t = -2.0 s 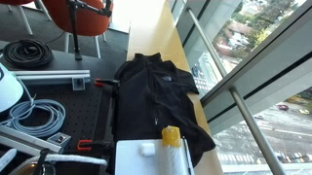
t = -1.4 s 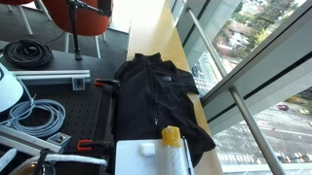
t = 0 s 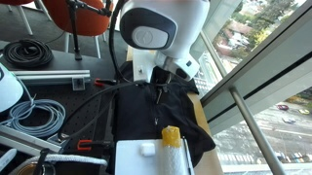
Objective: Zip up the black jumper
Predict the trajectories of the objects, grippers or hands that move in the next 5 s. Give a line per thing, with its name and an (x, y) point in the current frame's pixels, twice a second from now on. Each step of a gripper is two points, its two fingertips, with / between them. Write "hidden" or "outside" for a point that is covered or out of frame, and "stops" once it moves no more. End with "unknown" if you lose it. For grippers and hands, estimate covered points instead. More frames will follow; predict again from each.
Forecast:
zipper pull: (156, 121) (156, 121) (156, 121) (156, 121) (156, 121) (156, 121) (156, 121) (156, 121) (157, 121) (157, 116) (155, 105)
gripper: (157, 101)/(154, 84) (163, 114)/(159, 97) (160, 121)/(156, 104) (159, 122)/(156, 105) (161, 122)/(158, 106) (160, 121)/(157, 106) (158, 120)/(157, 114) (159, 122)/(159, 121) (162, 120)/(162, 119) (160, 112)/(160, 111) (157, 102)/(157, 101)

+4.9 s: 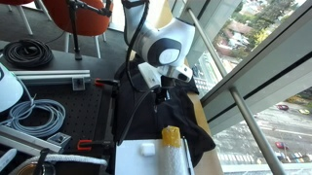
zipper pull: (156, 107) (152, 90) (149, 74) (146, 63) (144, 57) (143, 54) (143, 52) (143, 53) (138, 54) stops
gripper: (158, 104)/(157, 103) (153, 88)/(153, 87) (149, 73)/(148, 72) (145, 62)/(145, 61) (145, 58)/(145, 57) (144, 53)/(143, 52) (142, 50)/(142, 50) (145, 51)/(145, 50) (138, 55)/(138, 54) (135, 59)/(135, 58) (136, 56)/(136, 55)

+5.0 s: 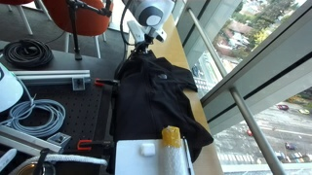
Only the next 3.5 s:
gripper: (136, 56)/(136, 55) (139, 49)/(138, 48) (143, 53)/(142, 52) (146, 59)/(144, 53) (154, 63)/(148, 50) (157, 60)/(150, 46) (171, 68)/(161, 53) (193, 62)/(181, 45)

